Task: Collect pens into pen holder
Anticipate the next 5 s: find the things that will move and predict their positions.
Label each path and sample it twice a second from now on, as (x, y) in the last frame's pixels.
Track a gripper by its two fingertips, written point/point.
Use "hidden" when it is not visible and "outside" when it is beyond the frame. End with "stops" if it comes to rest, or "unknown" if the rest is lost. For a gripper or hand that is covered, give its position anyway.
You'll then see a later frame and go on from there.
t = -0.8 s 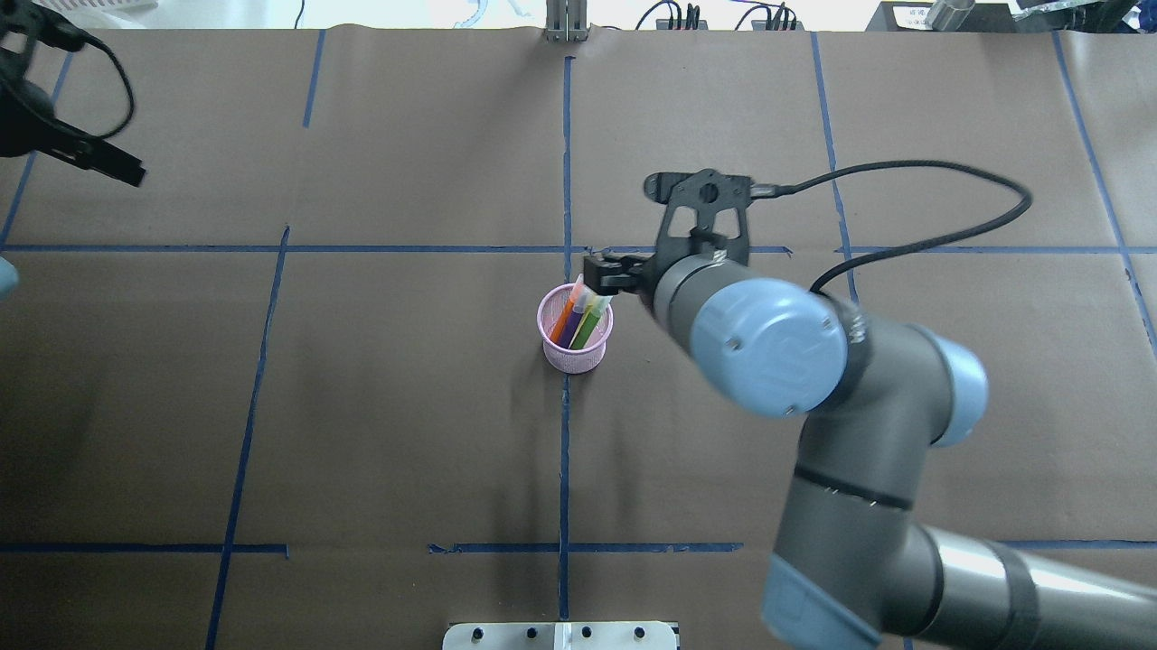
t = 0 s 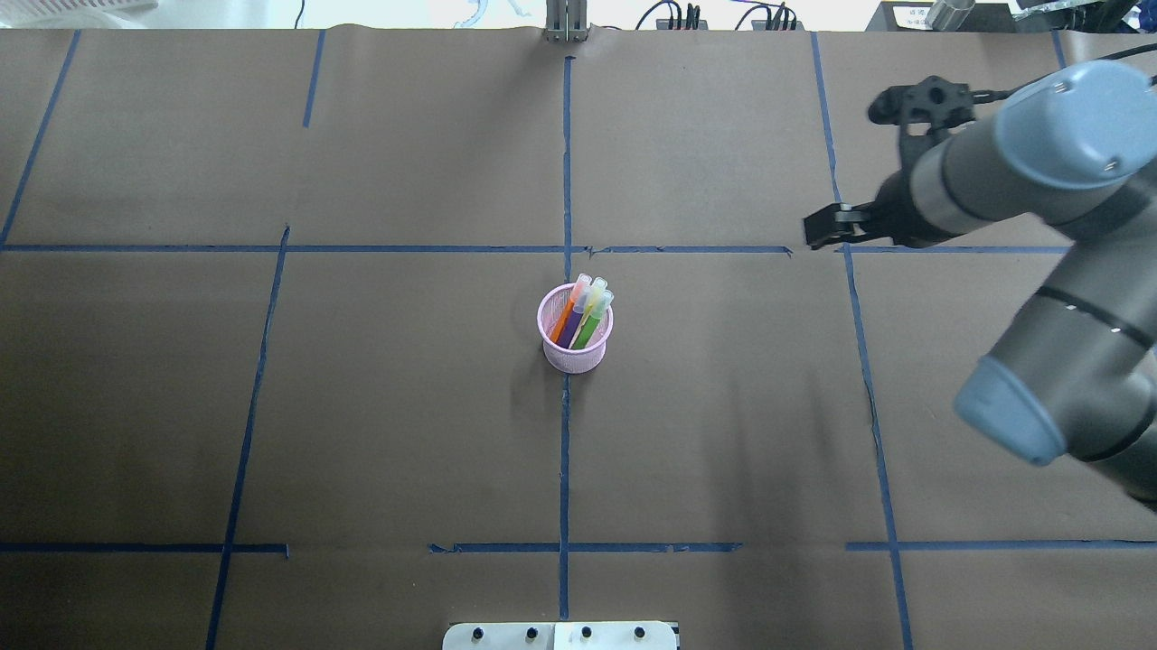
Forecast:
robot's right gripper: (828, 242)/(902, 236) (1051, 259)/(1122, 244) outside outside outside outside stops

